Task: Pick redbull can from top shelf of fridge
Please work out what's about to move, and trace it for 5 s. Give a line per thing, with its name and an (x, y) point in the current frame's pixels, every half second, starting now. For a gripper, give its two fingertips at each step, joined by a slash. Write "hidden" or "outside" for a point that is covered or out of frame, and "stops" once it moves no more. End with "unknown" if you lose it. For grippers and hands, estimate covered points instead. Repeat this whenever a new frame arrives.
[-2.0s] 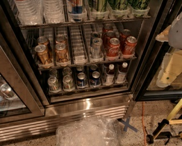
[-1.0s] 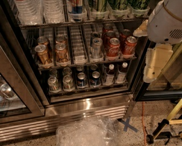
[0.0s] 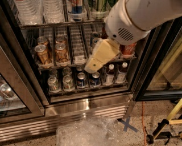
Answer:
robot gripper with yellow fingers: (87, 71)/(100, 27) (67, 68)/(90, 26) (61, 61)/(86, 19) (50, 64)/(80, 26) (39, 68)/(74, 33) (33, 62)/(70, 27) (29, 56)/(71, 28) (38, 56)/(82, 33) (48, 55)/(94, 38) (52, 50)/(100, 37) (45, 33)/(96, 23)

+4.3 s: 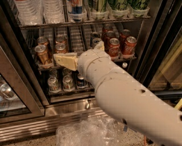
robot gripper with yellow fingers: (54, 55)/(102, 42) (47, 38)/(98, 27) (43, 19)/(96, 9) (46, 17)/(100, 6) (53, 13)/(95, 5) (60, 11)/(89, 6) (63, 13)/(88, 9) (62, 11)/(87, 6) (63, 5)/(87, 2) (63, 0)/(88, 0) (63, 0)/(88, 0)

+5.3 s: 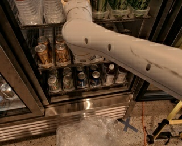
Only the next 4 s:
blue and silver Red Bull can: hidden (76, 6) (76, 6) (76, 6) hidden hidden (67, 8) (71, 27) (78, 38)
robot gripper with yellow fingers: (63, 0)/(88, 0) (65, 0)/(87, 0) (67, 0)/(86, 0) (66, 0)/(85, 0) (64, 0)/(84, 0) (58, 3)/(78, 0) (55, 11)/(73, 1) (58, 30)/(78, 22) (63, 40)/(85, 32)

